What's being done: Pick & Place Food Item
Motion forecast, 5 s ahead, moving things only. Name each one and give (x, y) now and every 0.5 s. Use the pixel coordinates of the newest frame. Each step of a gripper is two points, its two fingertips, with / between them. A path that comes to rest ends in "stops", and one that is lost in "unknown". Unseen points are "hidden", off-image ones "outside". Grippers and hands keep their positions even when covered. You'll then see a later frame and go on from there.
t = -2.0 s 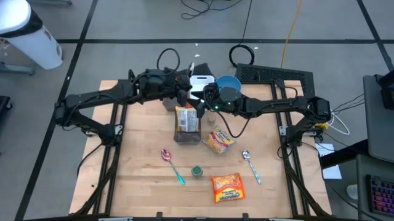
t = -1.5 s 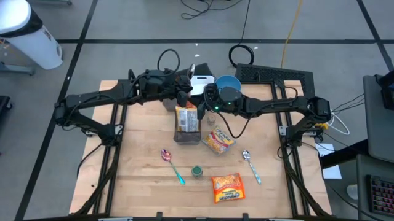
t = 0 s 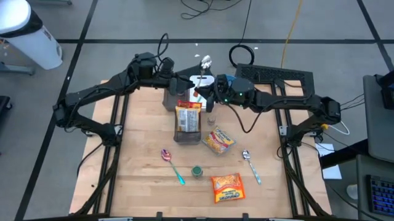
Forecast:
silver spoon with orange handle: (201, 76) (203, 76) (209, 79) (216, 84) (222, 89) (208, 77) (195, 72) (187, 75) (182, 81) stops
robot's left gripper: (193, 82)/(195, 85) (193, 79)/(196, 81) (175, 66)/(176, 70) (159, 83)/(160, 88) (165, 92)/(166, 97) (163, 86)/(165, 91) (162, 87)/(164, 92) (176, 87)/(177, 92) (184, 84)/(185, 89) (186, 87)/(187, 88) (186, 87)/(186, 88)
robot's right gripper: (195, 89)/(195, 89) (198, 87)/(198, 87) (204, 91)/(204, 91) (217, 102)/(217, 102) (216, 100)/(216, 100) (196, 85)/(196, 85) (192, 82)/(192, 82) (180, 94)/(180, 94) stops

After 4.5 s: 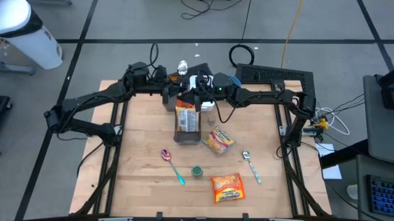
silver spoon with orange handle: (182, 82) (182, 81) (183, 79) (183, 79) (178, 69) (195, 66) (200, 75) (204, 83) (203, 84) (203, 85) (204, 88)
robot's left gripper: (186, 87)/(187, 88) (186, 87)/(186, 88) (185, 87)/(185, 87) (185, 86)/(185, 86) (180, 77)/(180, 77) (195, 73)/(195, 73) (203, 83)/(204, 83) (204, 89)/(204, 89) (202, 87)/(202, 87) (201, 90)/(201, 90) (204, 94)/(205, 94)
robot's right gripper: (178, 97)/(178, 97) (178, 96)/(178, 96) (179, 93)/(179, 93) (179, 95)/(179, 94) (193, 90)/(196, 85) (211, 83)/(216, 77) (232, 88)/(235, 84) (234, 90)/(237, 86) stops

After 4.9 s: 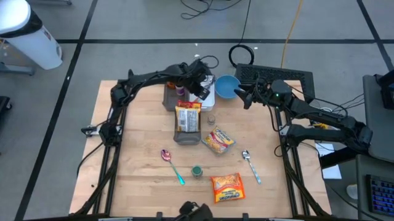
robot's left gripper: (203, 94)/(203, 94) (200, 95)/(201, 95) (200, 95)/(200, 95) (201, 96)/(201, 97) (200, 99)/(200, 99) (200, 100)/(201, 100) (201, 97)/(202, 98) (213, 76)/(214, 77) (201, 60)/(202, 61) (182, 84)/(183, 86) (173, 105)/(174, 107)

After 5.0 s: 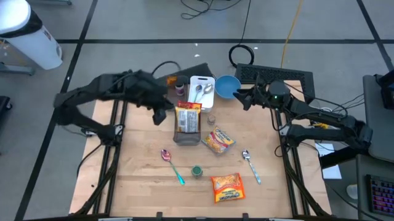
iridescent spoon: (172, 166) (172, 166) (172, 166) (172, 166) (172, 166) (172, 166) (173, 166) (175, 169) (173, 158) (171, 146) (178, 134)
robot's left gripper: (173, 105)/(174, 107) (158, 133)/(159, 134) (160, 152)/(160, 153) (159, 148)/(161, 150) (158, 151)/(162, 154) (163, 154)/(166, 157) (164, 155)/(165, 156) (166, 155)/(167, 155) (166, 156)/(166, 157) (160, 136)/(160, 136) (173, 116)/(173, 116)
robot's right gripper: (233, 94)/(236, 91) (218, 111)/(221, 108) (206, 123)/(207, 120) (205, 124)/(207, 120) (205, 123)/(207, 120) (205, 123)/(207, 120) (205, 123)/(207, 120) (205, 123)/(207, 120) (205, 124)/(207, 120) (201, 128)/(202, 123) (197, 128)/(198, 122)

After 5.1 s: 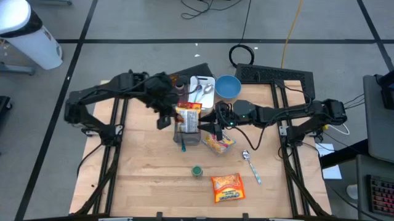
iridescent spoon: (181, 132) (196, 128) (191, 126) (195, 125) (198, 124) (199, 124) (200, 123) (204, 113) (208, 97) (211, 91) (212, 86)
robot's left gripper: (178, 115)/(178, 115) (193, 113)/(193, 113) (188, 112)/(188, 112) (194, 110)/(194, 110) (195, 109)/(195, 109) (196, 108)/(196, 109) (196, 105)/(197, 109) (185, 91)/(187, 99) (200, 93)/(202, 101) (206, 92)/(209, 100) (207, 90)/(210, 98)
robot's right gripper: (197, 126)/(198, 120) (198, 116)/(199, 111) (198, 118)/(199, 112) (198, 115)/(198, 109) (198, 113)/(198, 110) (198, 112)/(198, 112) (198, 112)/(198, 112) (205, 98)/(205, 98) (213, 84)/(213, 84) (217, 79)/(217, 79) (218, 76)/(218, 76)

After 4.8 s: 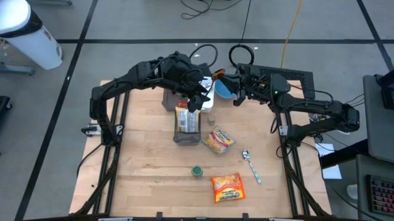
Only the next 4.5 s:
iridescent spoon: (212, 87) (211, 86) (211, 86) (211, 86) (211, 86) (211, 86) (208, 80) (202, 69) (207, 81) (206, 84)
robot's left gripper: (207, 91)/(210, 99) (207, 91)/(210, 97) (208, 93)/(209, 94) (209, 94)/(209, 94) (209, 94)/(209, 94) (209, 95)/(209, 95) (202, 85)/(202, 85) (199, 78)/(200, 78) (203, 86)/(203, 87) (203, 89)/(203, 89)
robot's right gripper: (218, 75)/(218, 75) (218, 75)/(218, 75) (218, 75)/(218, 75) (218, 75)/(218, 75) (218, 76)/(218, 75) (217, 77)/(219, 70) (223, 77)/(226, 69) (228, 88)/(231, 82) (229, 92)/(231, 87) (229, 93)/(231, 88)

